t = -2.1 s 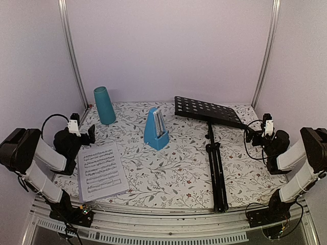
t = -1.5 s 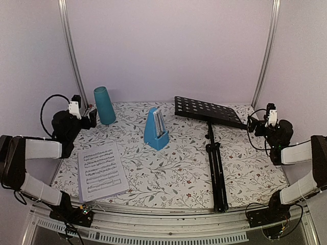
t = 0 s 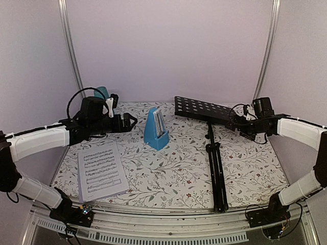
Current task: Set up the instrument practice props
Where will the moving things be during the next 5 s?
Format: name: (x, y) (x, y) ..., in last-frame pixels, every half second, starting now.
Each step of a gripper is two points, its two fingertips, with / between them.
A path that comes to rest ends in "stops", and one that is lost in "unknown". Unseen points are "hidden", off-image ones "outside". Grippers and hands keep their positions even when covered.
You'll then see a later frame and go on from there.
blue metronome: (156, 130) (157, 130) (156, 124) (155, 115) stops
black tripod music stand: (210, 139) (210, 139) (210, 139) (210, 139) (211, 139) (212, 141) (210, 133) (204, 111) (201, 86) (200, 64) (201, 62)
robot's left gripper: (121, 122)/(137, 121) (141, 140)/(157, 138) (147, 132)/(162, 128) (144, 125)/(158, 119) (141, 120)/(154, 115) (142, 117)/(154, 113) (144, 119)/(154, 115) (153, 118)/(160, 117) (177, 124)/(185, 126) (184, 135)/(193, 139) (192, 143)/(198, 147)
robot's right gripper: (226, 126)/(240, 134) (209, 136)/(225, 141) (204, 128)/(218, 132) (206, 129)/(216, 131) (209, 132)/(213, 133) (210, 133)/(213, 134) (208, 125)/(211, 126) (202, 106)/(204, 107) (201, 88)/(204, 90) (200, 69)/(203, 71) (201, 65)/(204, 66)

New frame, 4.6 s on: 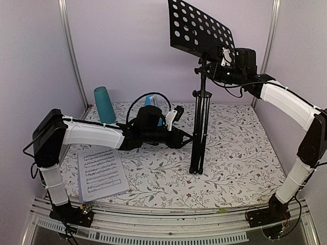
black tripod music stand: (200, 63) (201, 61) (205, 59) (215, 56) (224, 59) (226, 64) (209, 63) stops
robot's left gripper: (185, 135)/(193, 139) (194, 146)/(200, 149) (198, 146)/(199, 147) (197, 145)/(198, 147) (196, 149)/(197, 150) (193, 153)/(194, 154) (185, 150)/(187, 151) (185, 150)/(186, 151) (185, 150)/(186, 151) (184, 150)/(185, 152) (180, 152)/(181, 153)
robot's right gripper: (201, 68)/(203, 69) (201, 65)/(203, 66) (202, 65)/(205, 66) (217, 66)/(220, 66) (224, 74)/(227, 73) (230, 82)/(233, 80) (225, 99)/(232, 95) (221, 119)/(229, 114) (215, 131)/(222, 126) (214, 133)/(216, 131) (214, 133)/(216, 132)

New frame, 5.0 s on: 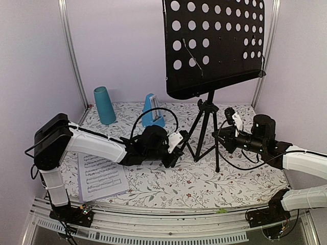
black tripod music stand: (211, 63) (205, 64) (201, 64) (200, 63) (201, 62) (201, 62) (202, 61) (202, 61) (198, 64) (194, 66) (197, 67)
robot's left gripper: (179, 152)/(181, 153) (175, 154)/(177, 155) (172, 156)/(173, 158) (158, 158)/(165, 166) (167, 125)/(178, 133) (182, 119)/(190, 127) (187, 120)/(192, 126) (193, 126)/(193, 127) (188, 129)/(189, 131) (184, 134)/(185, 135) (184, 137)/(185, 139)
robot's right gripper: (214, 133)/(216, 132) (211, 135)/(213, 133) (208, 136)/(209, 135) (210, 132)/(212, 131) (209, 132)/(211, 131) (209, 131)/(211, 130) (208, 131)/(210, 129) (208, 130)/(210, 129) (209, 134)/(211, 133) (209, 139)/(211, 138) (211, 143)/(214, 141)

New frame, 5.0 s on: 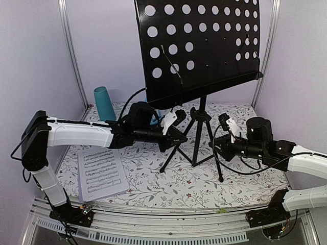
black tripod music stand: (197, 67) (185, 64) (184, 64) (184, 64) (186, 66) (188, 67) (190, 69) (188, 68) stops
robot's left gripper: (184, 137)/(185, 139) (175, 134)/(176, 135) (175, 134)/(176, 135) (175, 134)/(176, 135) (176, 135)/(177, 137) (176, 139)/(177, 141) stops
robot's right gripper: (211, 143)/(214, 141) (218, 139)/(225, 136) (205, 143)/(213, 138) (199, 142)/(205, 138) (202, 144)/(204, 142) (206, 148)/(208, 146) (209, 150)/(211, 148) (213, 143)/(221, 139) (205, 114)/(214, 111) (192, 107)/(204, 105) (191, 103)/(201, 103)

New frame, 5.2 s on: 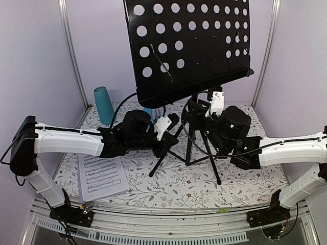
black tripod music stand: (188, 68) (188, 67) (190, 71) (193, 79) (196, 79) (206, 79) (207, 79) (208, 80) (209, 80) (213, 80) (216, 81)
robot's left gripper: (176, 141)/(177, 142) (176, 140)/(177, 142) (173, 144)/(177, 149) (161, 121)/(167, 128) (168, 114)/(173, 121) (171, 112)/(176, 121) (179, 105)/(183, 116) (182, 129)/(185, 139) (189, 144)/(193, 152) (194, 149)/(194, 150) (193, 151)/(194, 152)
robot's right gripper: (190, 101)/(199, 101) (188, 101)/(193, 100) (190, 106)/(194, 104) (190, 111)/(194, 108) (191, 108)/(194, 105) (195, 104)/(197, 101) (196, 104)/(198, 101) (196, 104)/(199, 101) (198, 104)/(200, 101) (201, 103)/(204, 101) (205, 104)/(207, 102)

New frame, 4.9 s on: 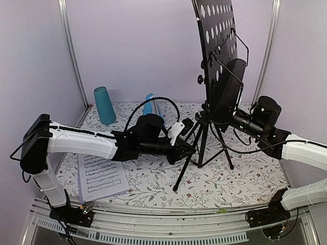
black tripod music stand: (216, 81) (218, 82) (221, 83) (223, 79) (217, 73) (220, 76) stops
robot's left gripper: (193, 150)/(194, 151) (193, 151)/(194, 152) (195, 152)/(196, 153) (197, 153)/(198, 154) (194, 150)/(195, 151) (186, 152)/(192, 160) (180, 122)/(188, 134) (181, 104)/(184, 120) (192, 106)/(191, 121) (198, 108)/(198, 122) (202, 111)/(202, 123)
robot's right gripper: (204, 104)/(206, 102) (206, 105)/(208, 102) (209, 107)/(212, 104) (215, 110)/(218, 106) (219, 105)/(225, 99) (221, 119)/(229, 113) (220, 127)/(232, 119) (220, 129)/(233, 119) (221, 127)/(235, 117) stops

